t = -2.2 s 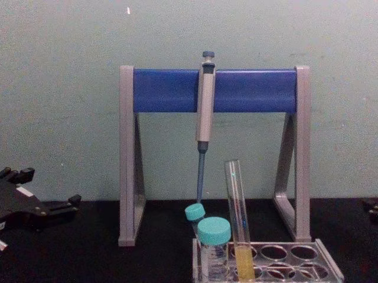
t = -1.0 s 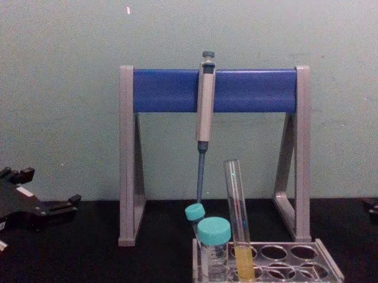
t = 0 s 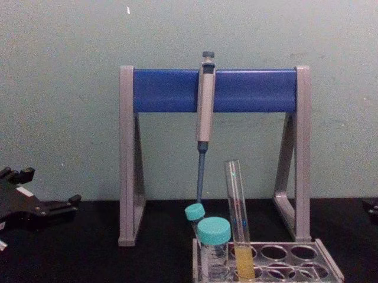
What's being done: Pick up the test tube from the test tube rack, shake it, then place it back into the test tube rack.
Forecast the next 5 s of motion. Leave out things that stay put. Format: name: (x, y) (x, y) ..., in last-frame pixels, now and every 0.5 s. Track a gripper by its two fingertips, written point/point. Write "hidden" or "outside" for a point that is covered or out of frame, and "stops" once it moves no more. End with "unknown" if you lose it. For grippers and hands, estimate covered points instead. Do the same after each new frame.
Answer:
glass test tube with yellow liquid: (240, 226) (240, 226) (240, 226) (240, 226) (240, 226) (240, 226) (240, 226) (239, 226) (239, 223) (239, 214) (242, 200)
robot's right gripper: (367, 203)/outside (374, 216)/outside (328, 217)/(365, 190) (260, 209)/(295, 188) (219, 207)/(256, 191) (212, 210)/(249, 195) (211, 211)/(247, 196) (219, 207)/(239, 198) (227, 204)/(235, 201) (228, 200)/(236, 197) (231, 169)/(239, 165)

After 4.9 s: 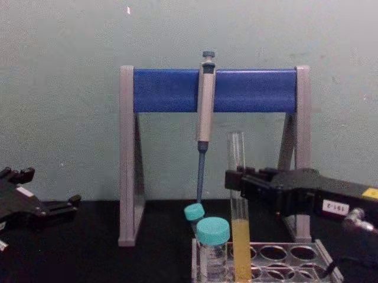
glass test tube with yellow liquid: (240, 208) (251, 172) (263, 137) (281, 125) (286, 135) (254, 129) (286, 142) (273, 141) (274, 139) (284, 146) (267, 142)
robot's right gripper: (230, 177)/(238, 173) (243, 112)/(251, 109) (253, 82)/(261, 79) (282, 87)/(291, 84) (268, 103)/(276, 100) (247, 95)/(256, 93) (281, 100)/(290, 98) (256, 112)/(265, 110) (266, 104)/(276, 102) (296, 111)/(305, 109) (243, 103)/(253, 101)

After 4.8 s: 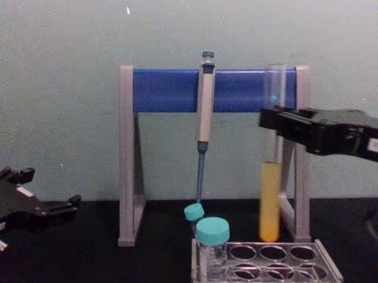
glass test tube with yellow liquid: (272, 153) (259, 127) (271, 127) (265, 127) (260, 160) (259, 173) (258, 186) (255, 196) (250, 212) (246, 223) (247, 225)
robot's right gripper: (263, 114)/(272, 112) (251, 93)/(261, 91) (264, 93)/(274, 92) (257, 92)/(266, 89) (254, 121)/(261, 117) (247, 142)/(254, 137) (250, 155)/(257, 150) (248, 161)/(256, 156) (243, 182)/(250, 177) (238, 199)/(245, 193) (239, 208)/(246, 203)

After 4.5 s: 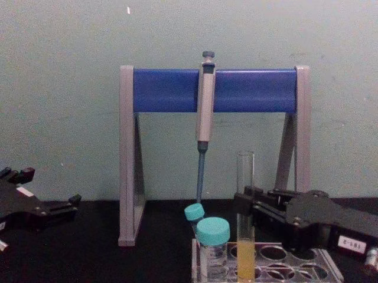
glass test tube with yellow liquid: (246, 223) (247, 225) (248, 227) (243, 227) (239, 226) stops
robot's right gripper: (238, 199)/(245, 193) (239, 208)/(246, 203) (240, 210)/(248, 204) (233, 214)/(249, 202) (226, 220)/(257, 196) (227, 175)/(260, 153) (318, 126)/(368, 113) (354, 223)/outside (352, 255)/outside stops

